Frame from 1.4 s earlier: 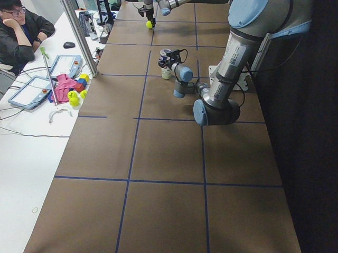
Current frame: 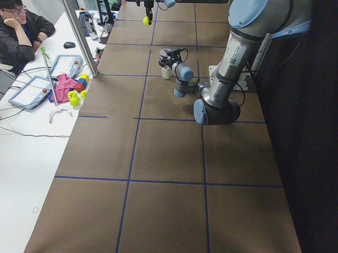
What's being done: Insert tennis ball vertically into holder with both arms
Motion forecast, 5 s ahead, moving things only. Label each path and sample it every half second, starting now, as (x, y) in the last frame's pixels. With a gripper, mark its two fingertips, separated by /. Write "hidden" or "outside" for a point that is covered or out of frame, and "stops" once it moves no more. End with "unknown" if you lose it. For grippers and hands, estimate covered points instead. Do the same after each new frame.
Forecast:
yellow tennis ball: (147, 21) (153, 30) (158, 36) (161, 39) (165, 42) (166, 50) (166, 59) (166, 66) stops
robot's right gripper: (149, 25)/(148, 22) (154, 36)/(154, 33) (162, 38)/(162, 35) (165, 41)/(166, 37) (168, 46)/(168, 42) (168, 48)/(169, 44) (167, 49)/(168, 45) (167, 49)/(168, 43) (167, 49)/(168, 43) (166, 47)/(167, 41) (161, 42)/(161, 36)

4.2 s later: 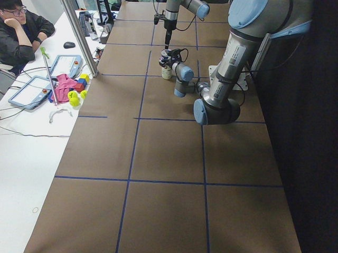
robot's left gripper: (160, 59)/(170, 56) (160, 59)/(171, 55) (160, 55)/(171, 51) (160, 49)/(171, 45) (151, 46)/(163, 43) (139, 56)/(150, 52) (124, 77)/(135, 71) (103, 105)/(115, 96) (104, 142)/(116, 129) (123, 175)/(129, 158) (141, 190)/(145, 171)
robot's right gripper: (167, 48)/(168, 42) (164, 46)/(165, 39) (158, 39)/(159, 33) (155, 33)/(154, 27) (152, 24)/(150, 18) (152, 13)/(149, 7) (155, 3)/outside outside outside (167, 2)/outside (168, 3)/outside

